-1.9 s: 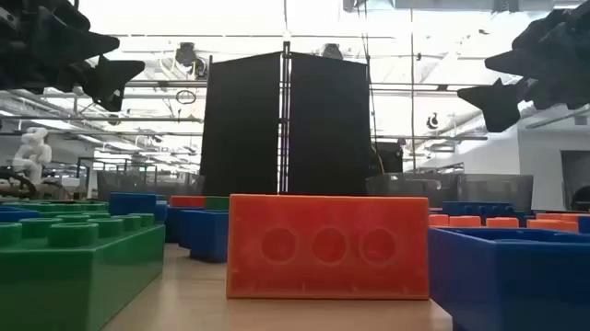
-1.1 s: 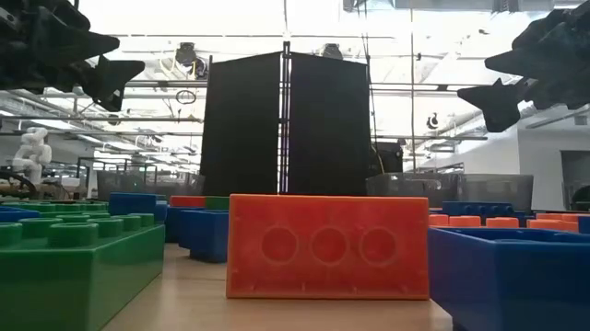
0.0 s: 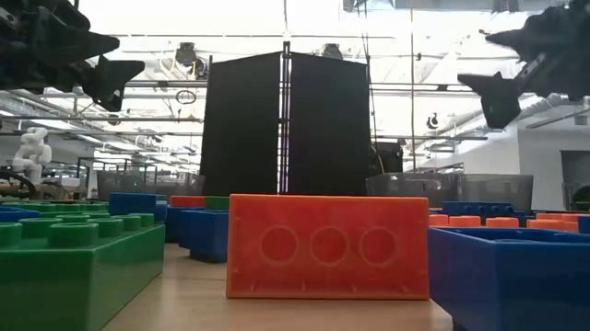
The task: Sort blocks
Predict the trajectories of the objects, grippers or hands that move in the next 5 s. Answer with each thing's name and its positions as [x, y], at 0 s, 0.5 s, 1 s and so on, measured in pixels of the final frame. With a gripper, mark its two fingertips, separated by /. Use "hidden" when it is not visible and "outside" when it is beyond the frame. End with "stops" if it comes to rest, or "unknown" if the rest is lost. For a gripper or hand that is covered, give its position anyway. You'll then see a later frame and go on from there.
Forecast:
long blue brick: [478, 215] [478, 215] [478, 215] [478, 215] [478, 215] [481, 215] [456, 172] [460, 127] hidden hidden hidden
robot's left gripper: [140, 66]/[116, 44] [140, 45]/[115, 16] [147, 47]/[131, 12] [154, 63]/[144, 31] [154, 73]/[146, 42] [154, 81]/[147, 50] stops
robot's right gripper: [484, 38]/[458, 77] outside outside [555, 108]/[507, 130] [490, 197]/[447, 196] [474, 224]/[455, 219] [438, 177]/[431, 177] [433, 104]/[436, 103] [452, 138]/[458, 137] [442, 160]/[462, 155] [357, 115]/[374, 130]

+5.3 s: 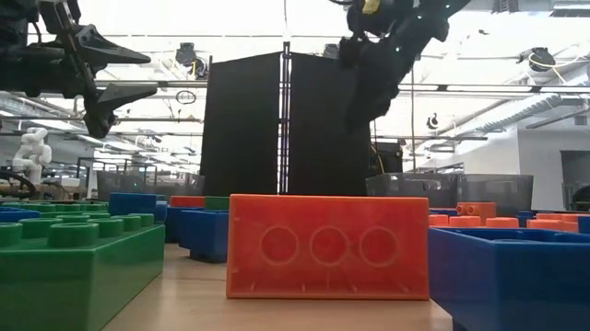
orange brick: hidden hidden hidden hidden [369, 151] [383, 156] [406, 164] hidden hidden hidden hidden
robot's right gripper: [343, 127]/[344, 136] [375, 202]/[386, 203] [385, 214]/[403, 210] [409, 230]/[417, 228] [362, 189]/[370, 189] [369, 149]/[376, 147] [388, 169]/[397, 169] [366, 144]/[384, 152] [441, 181]/[450, 185] [438, 208]/[450, 213] [466, 228]/[472, 228]

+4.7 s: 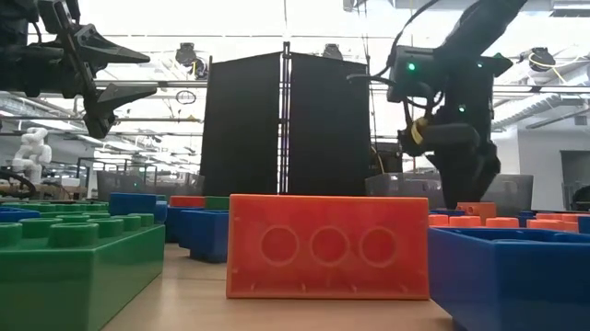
red-orange brick: [477, 213] [477, 213] [477, 213] [477, 213] [477, 213] [477, 213] [477, 213] [489, 213] [553, 213] [578, 212] [578, 212]
robot's right gripper: [455, 221]/[467, 223] [455, 221]/[459, 222] [380, 145]/[387, 146] [404, 171]/[413, 170] [383, 153]/[402, 158] [429, 163]/[447, 171] [443, 185]/[471, 192] [469, 219]/[492, 219] [484, 211]/[484, 211] [528, 172]/[528, 172] [571, 179]/[577, 176]

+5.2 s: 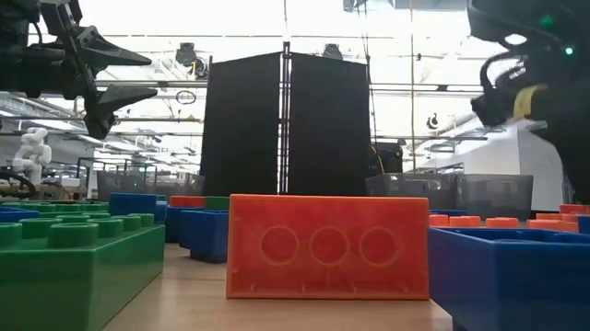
robot's right gripper: outside outside [552, 223]/[563, 221] [471, 155]/[483, 154] [472, 166]/[484, 164] [468, 170]/[501, 161] [528, 143]/[530, 143] [559, 168]/[559, 168] [568, 179]/[568, 179] [582, 189]/[582, 189] [588, 208]/[588, 208]

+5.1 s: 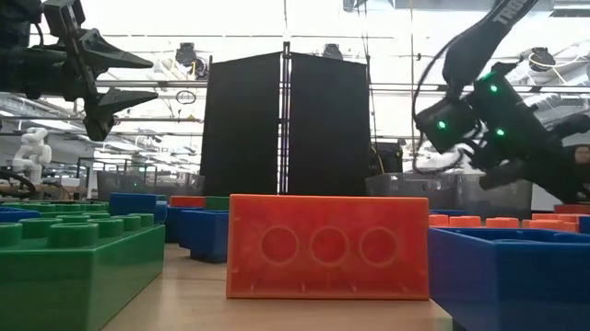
red-orange brick: [572, 212] [537, 212] [502, 212] [474, 212] [456, 199] [391, 147] [402, 153] hidden hidden hidden hidden
robot's right gripper: [575, 208]/[575, 208] [458, 184]/[458, 184] [469, 175]/[466, 174] [490, 213]/[480, 209] [477, 218]/[476, 217] [384, 137]/[386, 137] [401, 159]/[408, 159] [382, 119]/[390, 134] [525, 116]/[494, 139] [583, 185]/[540, 201] [558, 207]/[525, 213]

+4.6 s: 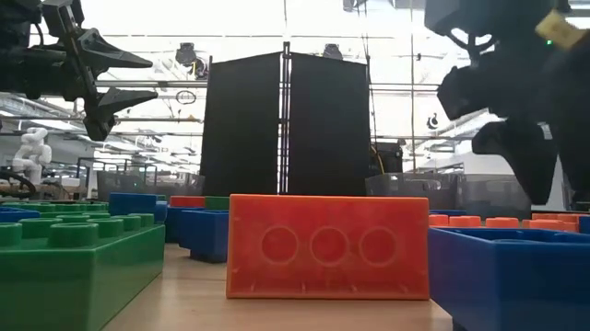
long orange brick: [564, 226] [564, 226] [564, 226] [519, 224] [499, 222] [498, 222] [464, 198] hidden hidden hidden hidden
robot's left gripper: [154, 97]/[149, 68] [154, 97]/[149, 68] [154, 98]/[149, 69] [155, 99]/[151, 71] [155, 100]/[151, 71] [155, 101]/[151, 72] [155, 106]/[152, 78] stops
robot's right gripper: [585, 196]/[544, 208] [563, 206]/[526, 213] [574, 240]/[531, 236] [506, 231]/[488, 225] [495, 206]/[468, 206] [490, 225]/[467, 224] [483, 232]/[476, 231] [393, 151]/[396, 151] [403, 157]/[408, 157] [386, 144]/[397, 153] [513, 135]/[483, 158]

